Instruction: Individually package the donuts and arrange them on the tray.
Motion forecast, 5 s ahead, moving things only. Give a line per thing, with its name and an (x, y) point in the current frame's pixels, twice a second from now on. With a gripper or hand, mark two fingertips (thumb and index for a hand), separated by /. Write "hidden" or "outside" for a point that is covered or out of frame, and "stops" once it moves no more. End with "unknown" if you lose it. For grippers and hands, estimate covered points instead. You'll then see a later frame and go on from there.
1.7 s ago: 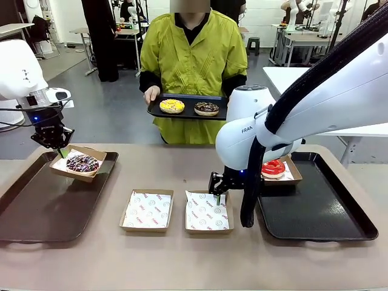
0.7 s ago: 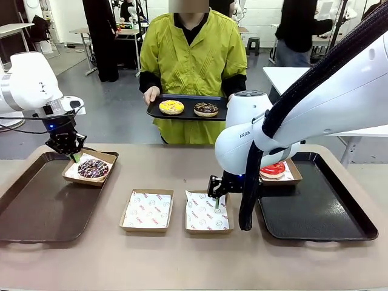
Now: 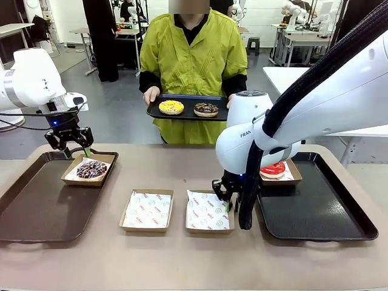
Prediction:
paper-lined cardboard box: (210, 212) (212, 212) (214, 198) (223, 158) (227, 141) (225, 137) stops
chocolate donut with fine sprinkles: (206, 110) (207, 110) (206, 111) (206, 110) (205, 110) (203, 110) (200, 107) (198, 104) (221, 131) (226, 136) (224, 136)
yellow frosted donut: (171, 107) (171, 108) (172, 108) (171, 108) (170, 107) (169, 108) (169, 111) (170, 113) (169, 117) (170, 118) (166, 115)
small black serving tray: (190, 107) (191, 108) (191, 108) (191, 108) (189, 107) (188, 108) (189, 110) (189, 112) (189, 116) (188, 116) (184, 115)
hand on the left: (152, 101)/(148, 105) (153, 101)/(148, 105) (153, 101)/(149, 105) (152, 99)/(148, 106) (159, 96)/(154, 107) (199, 93)/(193, 99) (199, 95)/(194, 102) (199, 98)/(194, 105) (224, 119)/(222, 131) (211, 120)/(211, 132) (144, 109)/(135, 120)
robot's left gripper: (89, 155)/(67, 157) (90, 154)/(66, 156) (89, 146)/(64, 152) (48, 111)/(32, 133) (9, 113)/(5, 143) (6, 119)/(3, 150) stops
robot's right gripper: (236, 211)/(227, 210) (231, 210)/(230, 210) (234, 203)/(233, 203) (247, 154)/(246, 154) (246, 137)/(246, 137) (244, 135)/(244, 135) stops

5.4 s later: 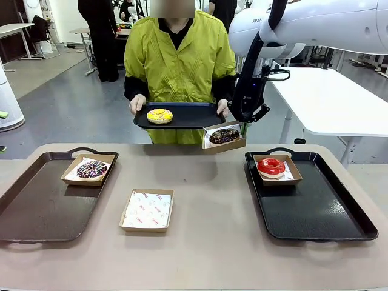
paper-lined cardboard box: (224, 138) (224, 138) (253, 147) (287, 169) (301, 177) (304, 179) (304, 179) (304, 179) (302, 185) (299, 199) (299, 204)
chocolate donut with fine sprinkles: (224, 136) (224, 136) (249, 147) (283, 170) (295, 180) (298, 183) (298, 183) (298, 183) (296, 188) (294, 201) (295, 206)
yellow frosted donut: (159, 116) (158, 117) (156, 115) (164, 112) (169, 111) (171, 110) stops
small black serving tray: (179, 115) (177, 116) (177, 115) (184, 112) (189, 111) stops
hand on the left: (138, 110)/(135, 115) (136, 111)/(132, 115) (135, 110)/(132, 114) (143, 107)/(139, 111) (148, 105)/(145, 110) (150, 104)/(147, 109) stops
hand on the right: (218, 113)/(225, 116) (216, 113)/(223, 116) (216, 112)/(223, 116) (222, 109)/(230, 113) (227, 109)/(234, 113) stops
robot's left gripper: (6, 119)/(4, 150) (7, 119)/(4, 150) (21, 115)/(12, 145) (57, 117)/(32, 138) (96, 137)/(64, 148) (131, 157)/(100, 162) (147, 187)/(116, 190) (147, 191)/(117, 194) (146, 192)/(116, 195) (145, 199)/(115, 202) (146, 206)/(116, 208)
robot's right gripper: (244, 134)/(243, 134) (244, 134)/(243, 134) (270, 142)/(270, 142) (310, 162)/(310, 162) (319, 173)/(319, 172) (321, 177)/(321, 177) (321, 177)/(320, 177) (321, 177)/(320, 177) (320, 179)/(319, 179) (316, 196)/(315, 196) (317, 199)/(316, 199)

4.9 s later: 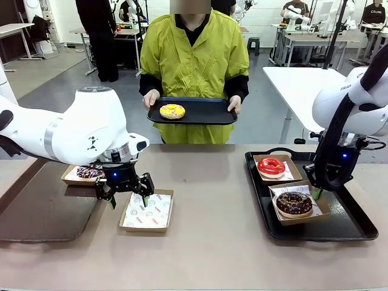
paper-lined cardboard box: (148, 211) (148, 211) (148, 211) (152, 209) (149, 201) (139, 162) (142, 135) (145, 129) stops
yellow frosted donut: (172, 112) (172, 112) (172, 112) (170, 111) (170, 110) (170, 110) (170, 110) (169, 110) (170, 106) (164, 106) (147, 129)
hand on the left: (152, 104)/(148, 110) (152, 105)/(148, 110) (151, 105)/(147, 110) (150, 104)/(147, 109) (150, 103)/(146, 108) (150, 102)/(146, 108) (155, 93)/(145, 103) (181, 106)/(179, 110) (177, 102)/(180, 106) (172, 100)/(176, 103) (164, 126)/(158, 135)
robot's left gripper: (145, 204)/(115, 206) (142, 208)/(122, 210) (139, 205)/(126, 206) (132, 206)/(132, 206) (131, 203)/(131, 203) (118, 159)/(117, 159) (122, 129)/(122, 129) (127, 123)/(127, 123) stops
robot's right gripper: (316, 199)/(316, 199) (331, 199)/(307, 195) (334, 198)/(305, 193) (334, 198)/(304, 192) (334, 193)/(305, 185) (386, 167)/(374, 139) outside outside stops

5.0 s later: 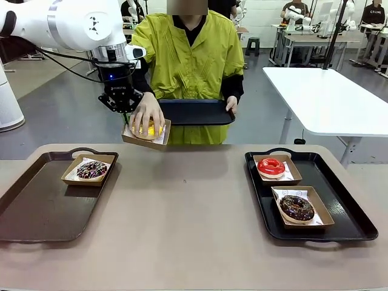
paper-lined cardboard box: (147, 131) (146, 132) (115, 132) (77, 131) (35, 145) (31, 173) (29, 180) (30, 188) (32, 196) (37, 202) (41, 208)
yellow frosted donut: (147, 129) (150, 134) (122, 134) (85, 133) (42, 149) (37, 176) (36, 183) (36, 191) (37, 200) (43, 205) (48, 210)
small black serving tray: (190, 112) (189, 113) (186, 113) (182, 113) (183, 113) (206, 108) (236, 101) (263, 96) (290, 91) (312, 92) (328, 97)
hand on the left: (164, 126)/(158, 135) (157, 97)/(151, 102) (150, 97)/(145, 102) (142, 104)/(138, 109) (141, 109)/(138, 114) (168, 107)/(166, 113) (207, 102)/(209, 109) (247, 99)/(252, 105) (288, 95)/(294, 101) (314, 96)/(321, 102) (329, 99)/(338, 108)
hand on the right: (227, 110)/(234, 114) (225, 111)/(232, 115) (222, 111)/(229, 115) (220, 111)/(227, 115) (219, 109)/(227, 114) (237, 100)/(242, 104) (253, 90)/(258, 92) (265, 85)/(271, 84) (277, 80)/(285, 77) (290, 81)/(297, 79) (301, 86)/(308, 84)
robot's left gripper: (128, 123)/(128, 123) (128, 123)/(128, 123) (128, 123)/(128, 123) (92, 107)/(92, 107) (15, 129)/(14, 129) (3, 165)/(3, 165) (4, 164)/(3, 164) (4, 165)/(3, 165) (4, 184)/(4, 184) (14, 195)/(13, 195) (22, 197)/(17, 197)

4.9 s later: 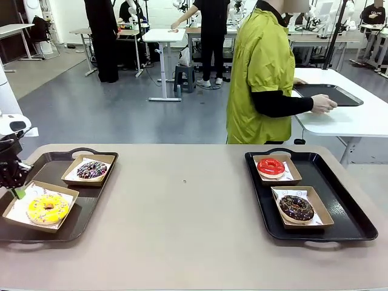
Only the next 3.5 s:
small black serving tray: (327, 95) (330, 105) (331, 107) stops
hand on the left: (329, 97)/(337, 105) (330, 106)/(343, 119) (328, 110)/(343, 123) stops
hand on the right: (299, 84)/(307, 83) (308, 91)/(313, 87) (310, 94)/(315, 90) stops
robot's left gripper: (19, 197)/(19, 197) (25, 197)/(17, 197) (33, 192)/(9, 194) (35, 184)/(5, 187) outside outside outside outside

